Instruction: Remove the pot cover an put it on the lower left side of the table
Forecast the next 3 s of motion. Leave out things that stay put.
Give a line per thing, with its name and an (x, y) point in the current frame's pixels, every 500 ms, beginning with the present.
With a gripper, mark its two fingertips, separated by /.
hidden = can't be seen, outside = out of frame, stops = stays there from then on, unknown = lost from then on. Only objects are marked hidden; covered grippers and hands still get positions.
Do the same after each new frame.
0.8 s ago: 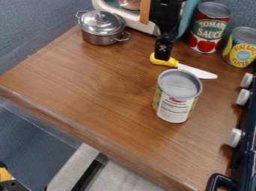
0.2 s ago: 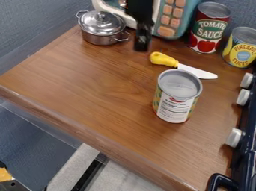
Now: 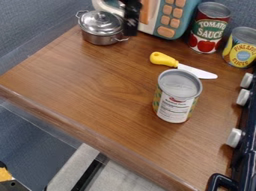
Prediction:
silver pot lid: (102, 22) (102, 22) (102, 22) (101, 22) (103, 14) (102, 22) (89, 57)
black robot gripper: (130, 35)/(132, 28) (111, 18)/(114, 13) (103, 22)/(106, 16) (102, 21)/(101, 18) (104, 13)/(102, 10) (103, 21)/(101, 18) (90, 56)/(89, 52)

